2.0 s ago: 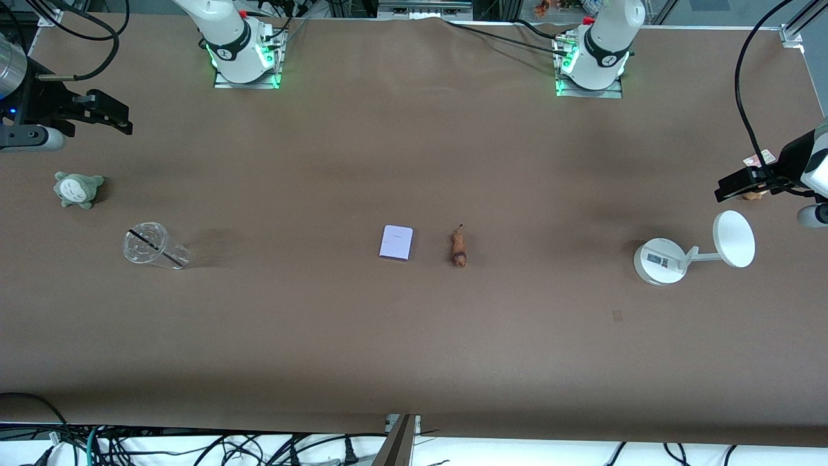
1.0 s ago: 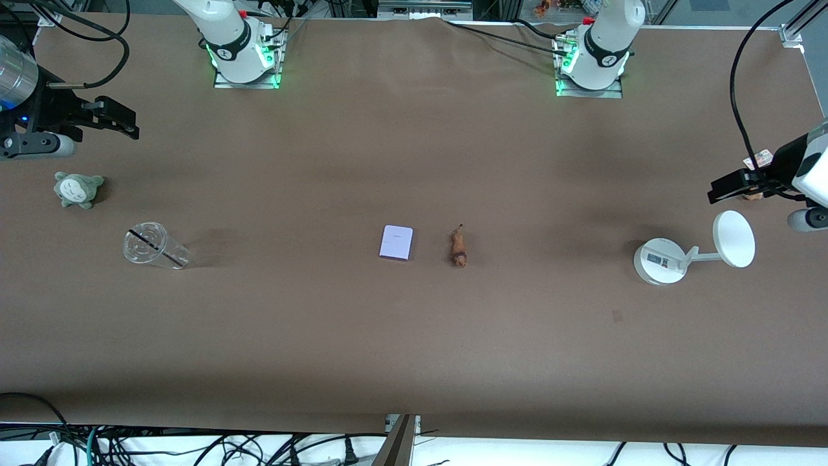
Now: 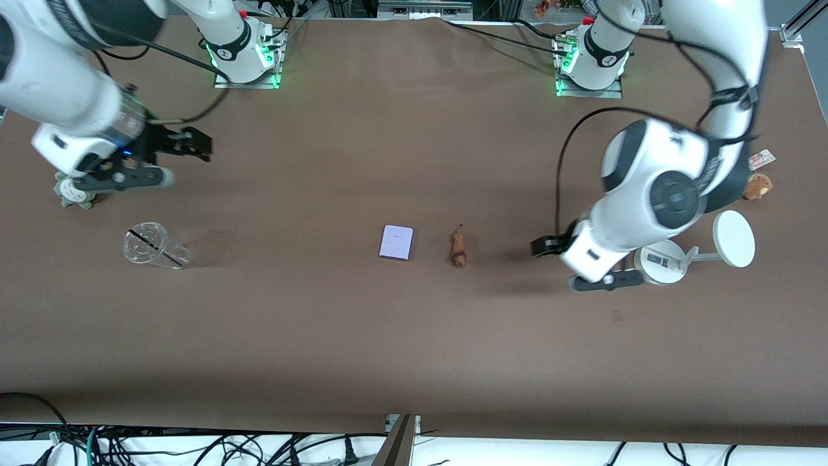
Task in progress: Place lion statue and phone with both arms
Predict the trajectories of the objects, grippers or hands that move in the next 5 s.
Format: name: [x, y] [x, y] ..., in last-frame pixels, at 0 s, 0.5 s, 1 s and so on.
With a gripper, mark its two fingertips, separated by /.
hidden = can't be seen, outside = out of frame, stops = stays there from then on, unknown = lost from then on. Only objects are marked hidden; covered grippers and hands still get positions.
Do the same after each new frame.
brown lion statue: [458, 246] [458, 246] hidden hidden hidden hidden hidden hidden hidden [609, 255] [609, 255]
robot's left gripper: [536, 253]/[576, 249] [470, 260]/[506, 255] [445, 252]/[480, 247] [441, 251]/[475, 247] [452, 253]/[466, 251] [510, 274]/[524, 272] [582, 274]/[596, 272] [609, 269]/[623, 267] [604, 264]/[617, 262] [602, 261]/[615, 259] [598, 261]/[625, 258]
robot's right gripper: [161, 162]/[209, 159] [212, 182]/[258, 181] [204, 180]/[252, 180] [203, 181]/[251, 180] [203, 181]/[251, 180] [203, 181]/[251, 180] [237, 178]/[283, 179] [315, 192]/[355, 195] [344, 214]/[381, 219] [367, 229]/[403, 233] [375, 234]/[410, 237]

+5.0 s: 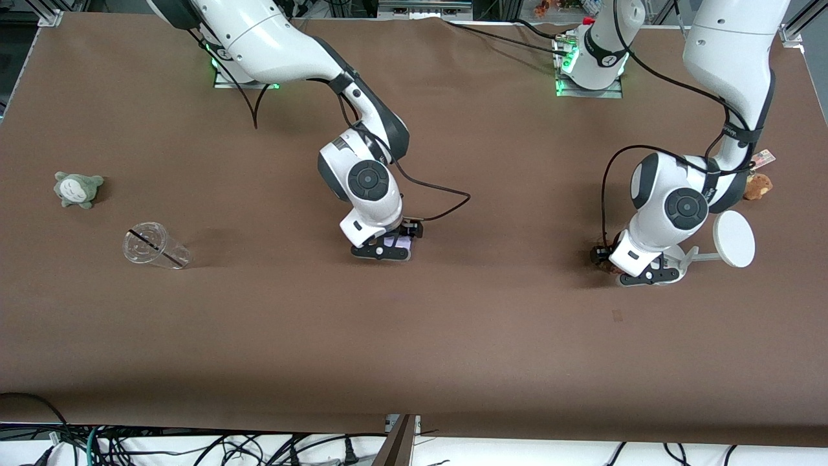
lavender folded phone: [396, 242] [396, 242] [396, 242] [396, 242] [395, 243] [386, 242] [319, 234] [252, 226] [203, 226] [192, 235] [204, 244]
robot's left gripper: [598, 261]/[624, 258] [600, 250]/[639, 246] [642, 238]/[687, 229] [710, 211]/[757, 203] [717, 201]/[766, 196] stops
robot's right gripper: [375, 234]/[409, 237] [379, 238]/[412, 241] [379, 241]/[412, 243] [379, 242]/[412, 244] [382, 242]/[410, 245] [380, 244]/[409, 247] [329, 230]/[363, 232] [239, 224]/[276, 222] [178, 220]/[212, 214] [172, 237]/[204, 232] [189, 244]/[219, 238]

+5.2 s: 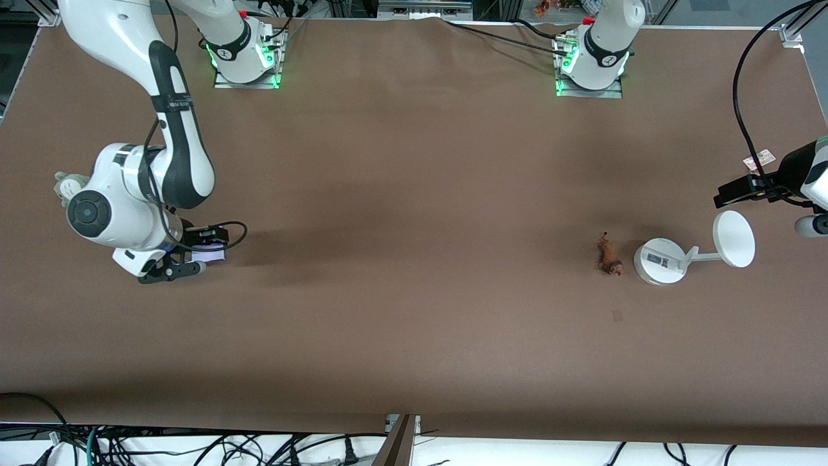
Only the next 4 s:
lavender folded phone: [208, 246] [220, 251] [224, 253] stops
robot's right gripper: [193, 248]/[223, 242] [204, 253]/[233, 248] [209, 255]/[238, 251] [212, 257]/[241, 253] [211, 259]/[244, 253] [186, 228]/[222, 223] [132, 178]/[178, 172] [117, 168]/[166, 163] [110, 166]/[160, 161]

